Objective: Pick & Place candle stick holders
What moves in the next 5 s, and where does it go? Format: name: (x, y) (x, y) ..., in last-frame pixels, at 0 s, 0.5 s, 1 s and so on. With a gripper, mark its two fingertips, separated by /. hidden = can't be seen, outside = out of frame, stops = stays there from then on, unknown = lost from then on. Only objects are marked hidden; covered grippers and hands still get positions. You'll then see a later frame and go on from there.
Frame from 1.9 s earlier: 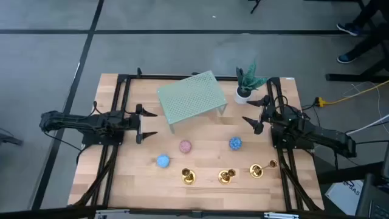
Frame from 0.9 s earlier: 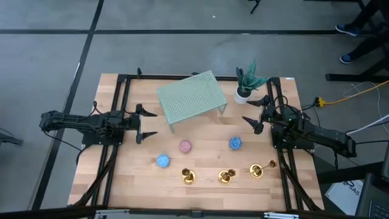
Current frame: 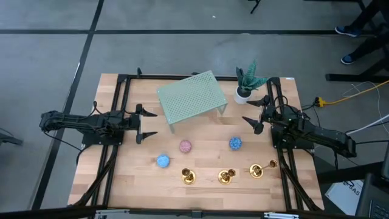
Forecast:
robot's right gripper: (242, 117)/(246, 102) (243, 115)/(246, 102) (247, 125)/(244, 111) (249, 123)/(246, 108) (258, 123)/(254, 109) (274, 141)/(266, 132) (285, 143)/(276, 130) (291, 150)/(278, 136) (285, 156)/(272, 143) (275, 164)/(263, 152) (276, 172)/(265, 160)

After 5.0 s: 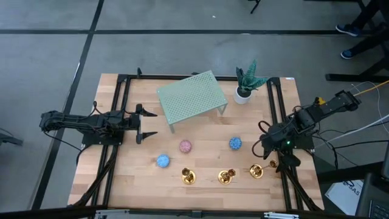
tall gold candlestick holder: (263, 168) (263, 168) (261, 168) (259, 168) (257, 168) (254, 172) (251, 176) (247, 180) stops
robot's right gripper: (276, 172)/(265, 160) (272, 175)/(261, 162) (268, 171)/(263, 165) (262, 168)/(259, 163) (259, 169)/(257, 166) (254, 164)/(254, 164) (255, 162)/(255, 162) (267, 173)/(265, 170) (255, 181)/(250, 170) (259, 184)/(250, 174) (256, 185)/(246, 176)

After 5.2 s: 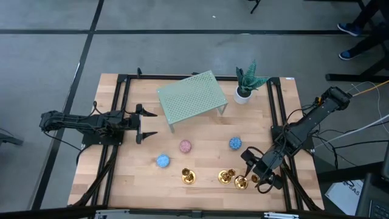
tall gold candlestick holder: (247, 181) (247, 181) (249, 184) (249, 165) (245, 141) (225, 103) (212, 78) (209, 68) (207, 65) (207, 67) (208, 69)
robot's right gripper: (255, 187)/(245, 178) (250, 185)/(246, 181) (249, 185)/(247, 183) (254, 170)/(253, 169) (250, 137)/(249, 135) (221, 97)/(222, 96) (211, 70)/(211, 69) (204, 62)/(205, 61) (204, 58)/(204, 56) (203, 58)/(204, 57) (202, 60)/(203, 58)

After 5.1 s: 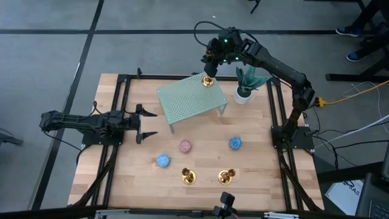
robot's right gripper: (202, 60)/(203, 57) (201, 60)/(203, 57) (208, 59)/(210, 55) (210, 61)/(212, 57) (209, 59)/(211, 56) (206, 54)/(208, 51) (204, 58)/(206, 54) (204, 60)/(206, 56) (203, 66)/(208, 55) (214, 70)/(219, 59) (220, 81)/(221, 69)

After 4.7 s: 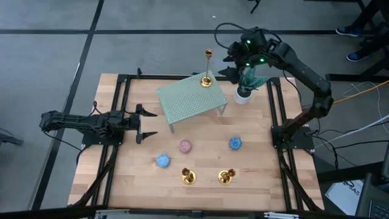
robot's right gripper: (219, 73)/(223, 61) (216, 77)/(217, 65) (211, 110)/(209, 97) (224, 152)/(217, 137) (250, 172)/(241, 154) (254, 180)/(247, 161) (239, 183)/(238, 165) (229, 183)/(230, 167) (228, 177)/(229, 169) (226, 173)/(226, 171) (229, 176)/(229, 175)

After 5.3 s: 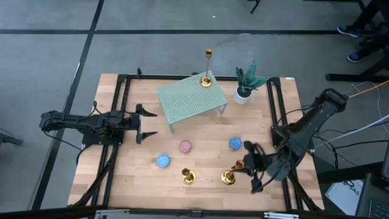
medium gold candlestick holder: (233, 172) (233, 154) (225, 128) (219, 96) (213, 86) stops
robot's right gripper: (232, 169)/(232, 169) (235, 151)/(235, 150) (224, 125)/(225, 124) (220, 91)/(220, 90) (213, 79)/(213, 78) (214, 77)/(215, 77) (215, 77)/(215, 77) (213, 79)/(217, 75) (216, 89)/(224, 82) (216, 112)/(222, 101) (218, 140)/(220, 126)

